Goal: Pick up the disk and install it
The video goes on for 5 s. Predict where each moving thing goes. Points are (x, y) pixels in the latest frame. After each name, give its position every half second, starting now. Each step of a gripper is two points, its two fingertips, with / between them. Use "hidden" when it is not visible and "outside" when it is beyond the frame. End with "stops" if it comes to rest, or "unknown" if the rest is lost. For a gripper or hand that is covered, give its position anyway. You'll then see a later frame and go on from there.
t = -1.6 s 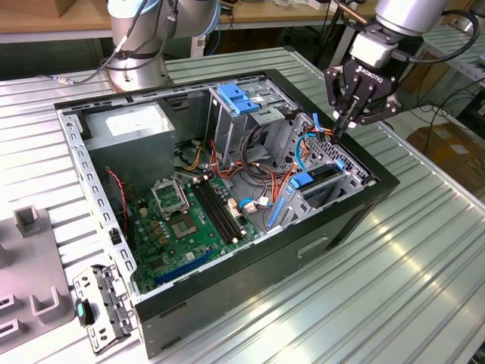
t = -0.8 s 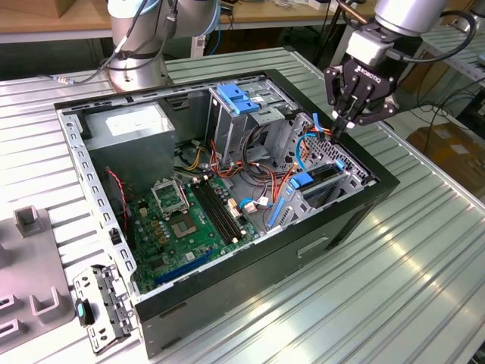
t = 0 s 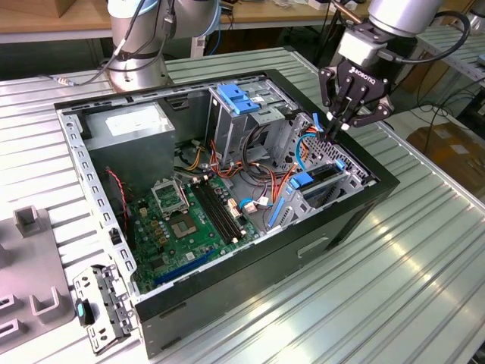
multicolored power cable: (309, 142) (309, 142) (309, 142) (309, 142) (309, 143) (309, 146) (309, 150) stops
gripper: (331, 132)/(334, 135) (331, 132)/(334, 135) (331, 132)/(334, 135) (331, 133)/(334, 135) (330, 135)/(333, 137) (334, 144)/(337, 147) (331, 149)/(334, 152) (326, 152)/(329, 155) (326, 153)/(329, 156) (328, 156)/(331, 158) (330, 157)/(333, 160)

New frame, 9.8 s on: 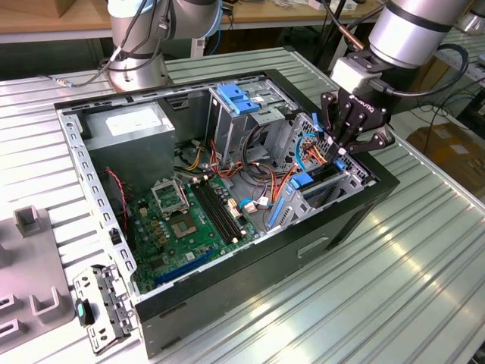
gripper: (332, 157)/(332, 157) (331, 158)/(331, 158) (326, 160)/(326, 160) (331, 151)/(331, 151) (335, 141)/(335, 142) (332, 138)/(332, 139) (330, 136)/(330, 137) (330, 136)/(330, 136) (330, 136)/(330, 136) (328, 134)/(328, 135) (321, 129)/(321, 129)

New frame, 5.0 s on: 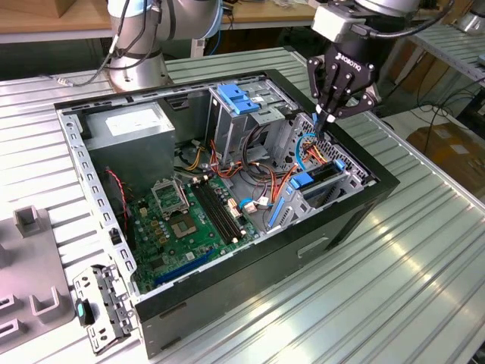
blue SATA cable: (305, 142) (304, 142) (303, 143) (304, 144) (304, 145) (305, 146) (305, 146) (305, 149) stops
gripper: (321, 129)/(321, 129) (319, 129)/(319, 130) (317, 130)/(322, 134) (318, 133)/(324, 138) (320, 137)/(326, 141) (324, 141)/(326, 143) (324, 142)/(327, 144) (326, 145)/(328, 147) (326, 151)/(328, 153) (324, 153)/(327, 155) (322, 152)/(324, 154)

